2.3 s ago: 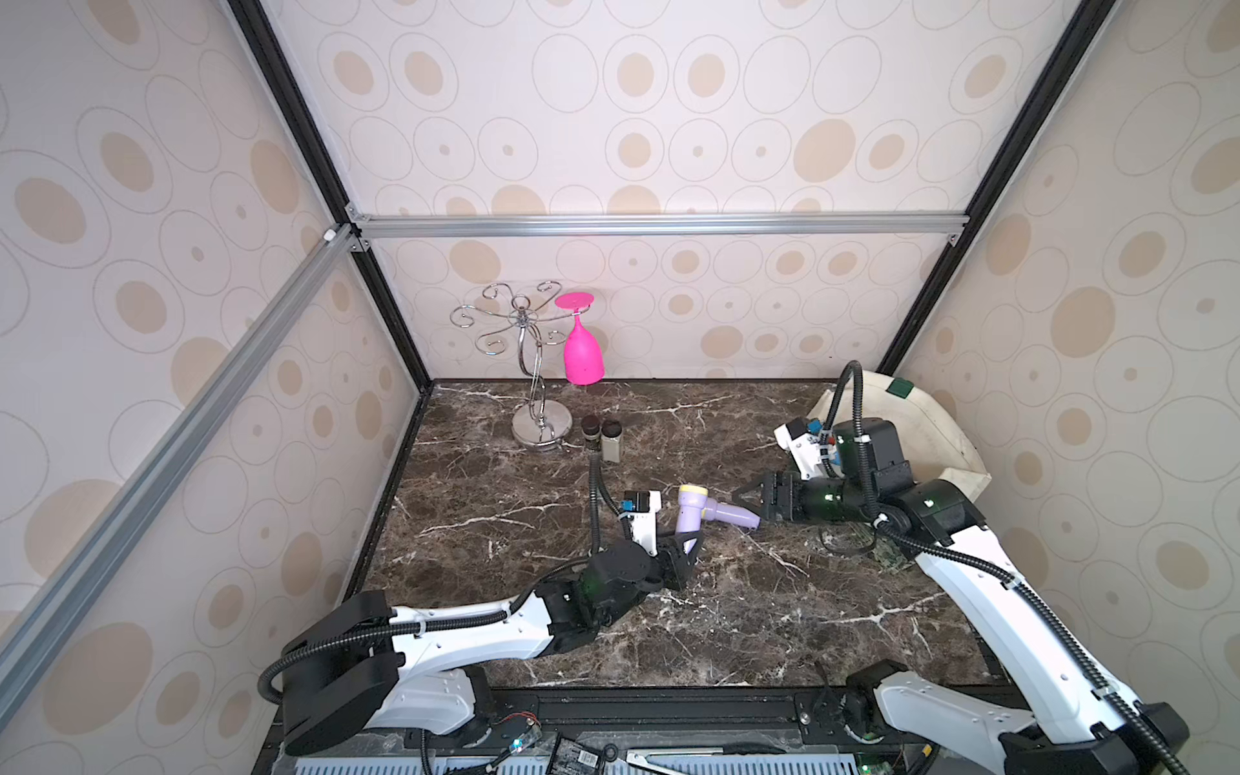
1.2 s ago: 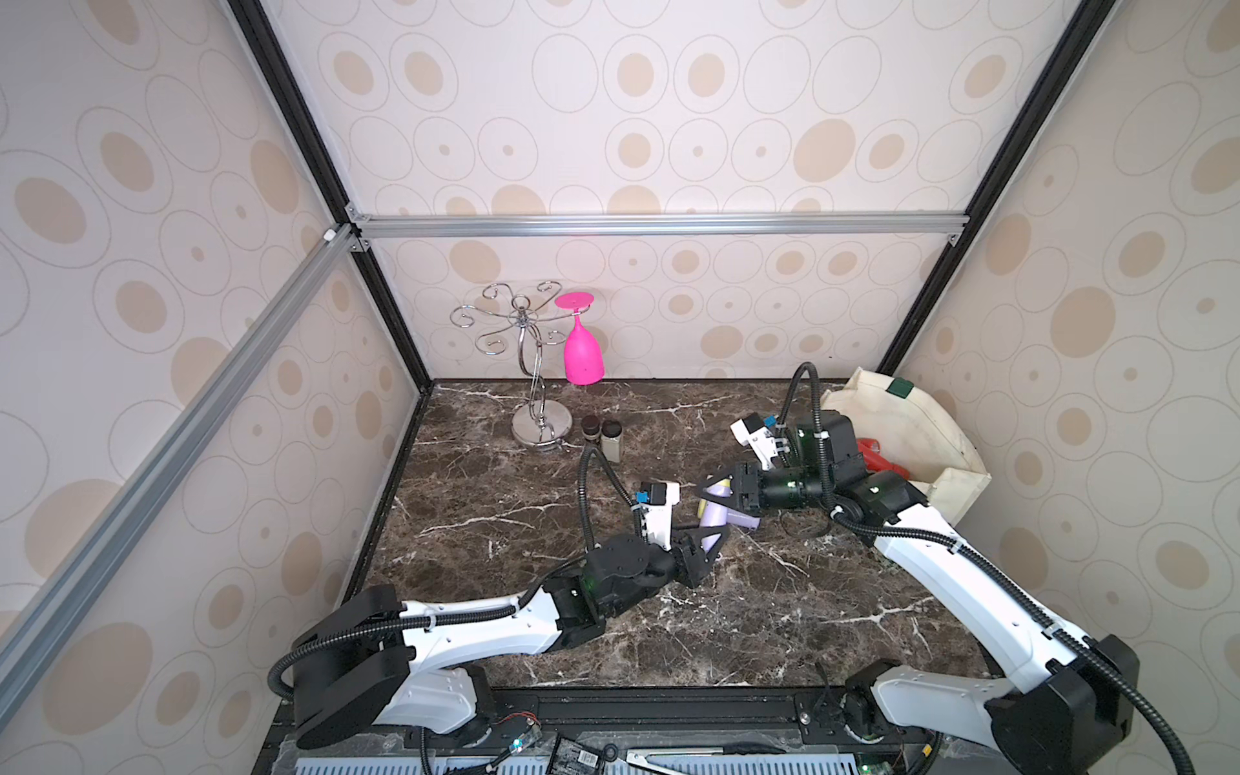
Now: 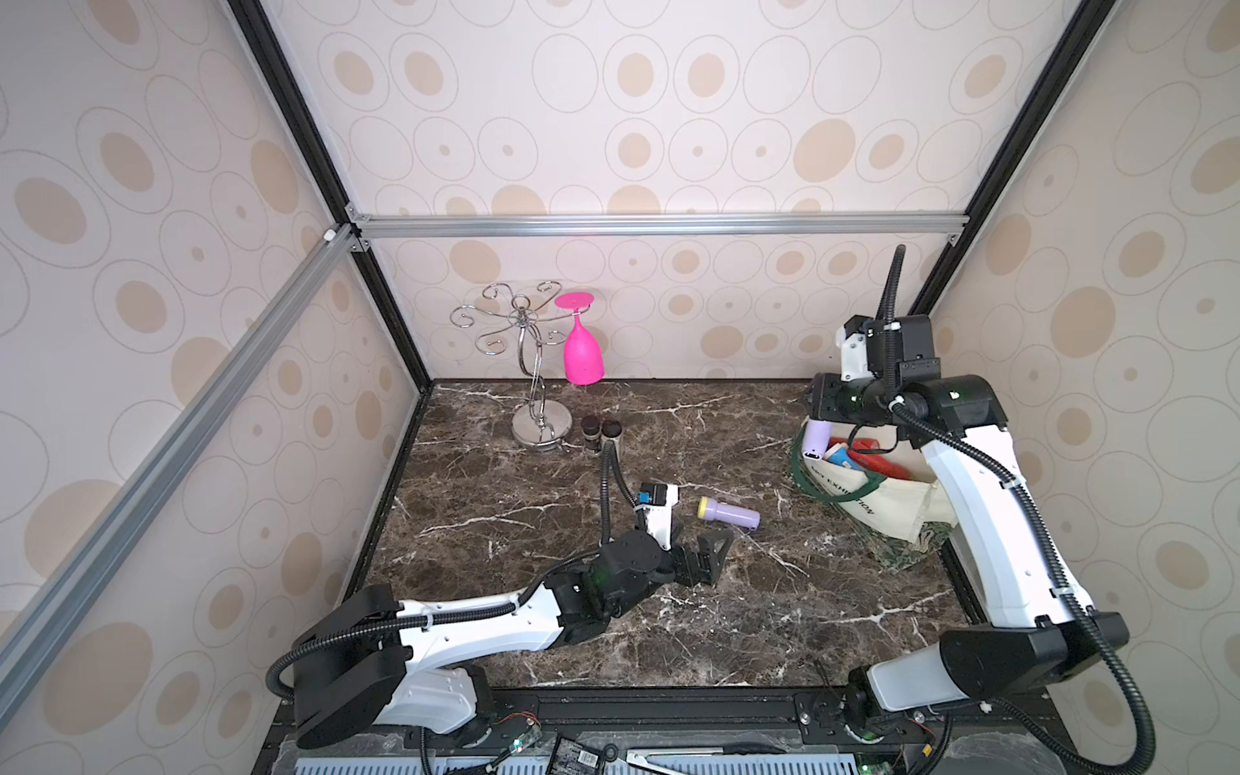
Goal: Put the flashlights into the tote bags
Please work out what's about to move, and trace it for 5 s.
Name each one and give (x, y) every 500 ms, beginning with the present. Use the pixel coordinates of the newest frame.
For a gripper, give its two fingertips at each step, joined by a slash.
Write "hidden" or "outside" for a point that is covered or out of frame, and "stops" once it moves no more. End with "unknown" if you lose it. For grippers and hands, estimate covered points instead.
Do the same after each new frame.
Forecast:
purple flashlight with yellow rim: (820, 426) (862, 424) (880, 440) (872, 448) (854, 451) (854, 451) (854, 451) hidden hidden hidden hidden
robot's left gripper: (689, 528)/(732, 535) (697, 526)/(740, 534) (717, 526)/(757, 531) (726, 529)/(763, 528) (727, 542)/(764, 537) (724, 535)/(763, 523) (714, 518)/(748, 503) (721, 507)/(752, 494) (717, 505)/(742, 498) (699, 514)/(724, 512) (706, 509)/(721, 508)
robot's right gripper: (806, 396)/(829, 399) (852, 392)/(877, 395) (868, 414)/(892, 417) (860, 413)/(893, 419) (840, 385)/(883, 395) (796, 384)/(845, 390) (798, 433)/(850, 438) (803, 444)/(856, 449) stops

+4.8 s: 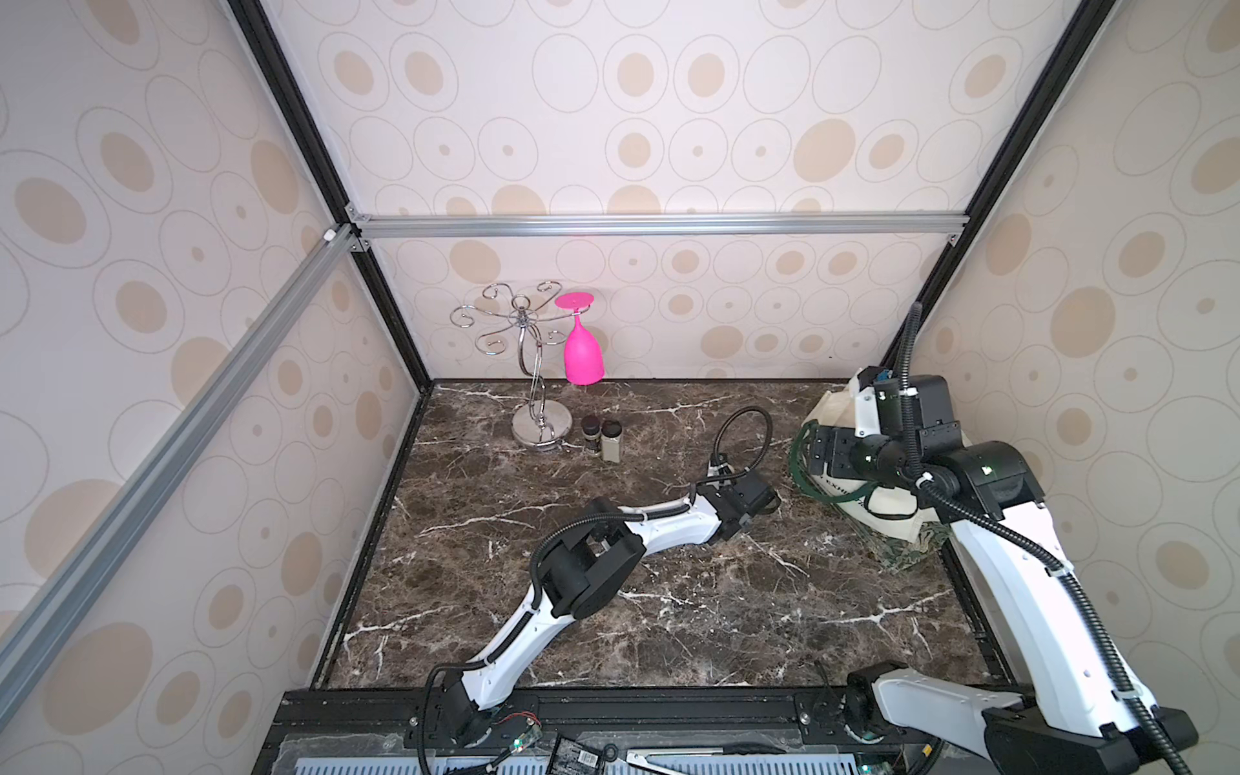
purple flashlight with yellow rim: hidden hidden (690, 502) (716, 507) (727, 509) (731, 508) (751, 496) (794, 473) (852, 434) (885, 415) (885, 445)
robot's left gripper: (704, 510)/(726, 509) (696, 516)/(712, 515) (685, 530)/(701, 528) (714, 533)/(729, 533) (726, 535)/(739, 537) (727, 535)/(741, 537) (714, 534)/(750, 537) (699, 532)/(741, 537) stops
robot's right gripper: (804, 445)/(856, 449) (799, 453)/(846, 457) (769, 476)/(807, 481) (721, 485)/(744, 495) (718, 475)/(737, 488) (720, 477)/(731, 484) (734, 462)/(749, 466) (780, 437)/(803, 438) (841, 392)/(867, 394) (879, 381)/(905, 386) (882, 422)/(905, 428)

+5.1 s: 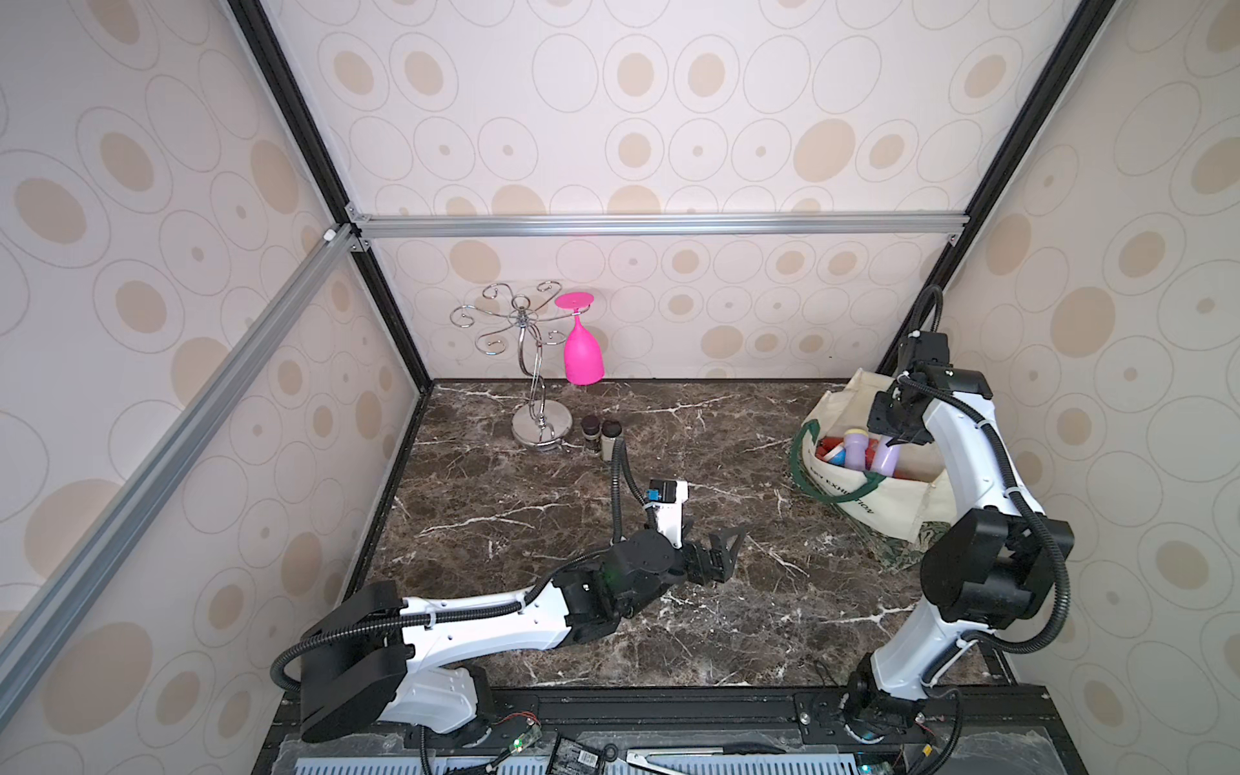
purple flashlight with yellow rim: (854, 451) (855, 451) (856, 449) (856, 449) hidden hidden (850, 448) (801, 441) (717, 433) (710, 432) (707, 430)
purple flashlight with yellow rim: (885, 453) (888, 456) (897, 465) (897, 465) (897, 465) (897, 465) hidden hidden hidden hidden (748, 442)
cream tote bag with green handles: (893, 459) (893, 459) (893, 459) (893, 459) (893, 459) (893, 459) (886, 458) (833, 449) (740, 437) stops
robot's left gripper: (700, 525)/(744, 532) (701, 526)/(745, 533) (698, 522)/(742, 528) (668, 515)/(715, 520) (649, 521)/(697, 526) (640, 526)/(686, 529) (627, 523)/(672, 523) (612, 523)/(656, 522) (601, 525)/(645, 523) (596, 530)/(642, 528) (585, 524)/(635, 524)
robot's right gripper: (879, 426)/(903, 432) (879, 414)/(910, 423) (875, 397)/(918, 410) (817, 372)/(872, 381) (800, 445)/(853, 448) (802, 459)/(828, 457) (805, 451)/(805, 451) (748, 438)/(748, 438) (666, 438)/(666, 438) (657, 433)/(672, 430) (724, 409)/(780, 398)

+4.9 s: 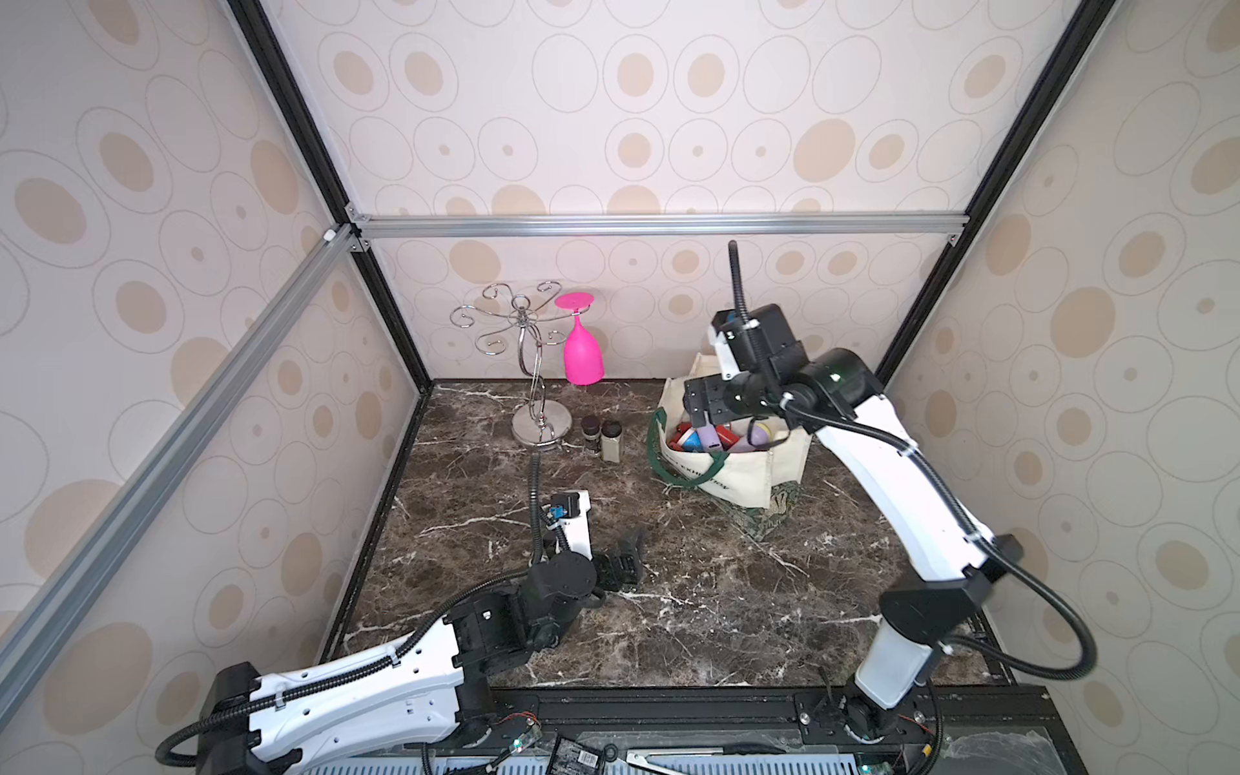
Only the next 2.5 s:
robot's left gripper: (593, 526)/(643, 526) (532, 522)/(585, 516) (468, 538)/(523, 523) (448, 519)/(499, 502) (455, 500)/(504, 487) (457, 489)/(506, 479)
robot's right gripper: (688, 402)/(740, 392) (843, 440)/(905, 454) (828, 501)/(882, 511) (808, 495)/(857, 502) (807, 483)/(854, 491) (797, 485)/(843, 490)

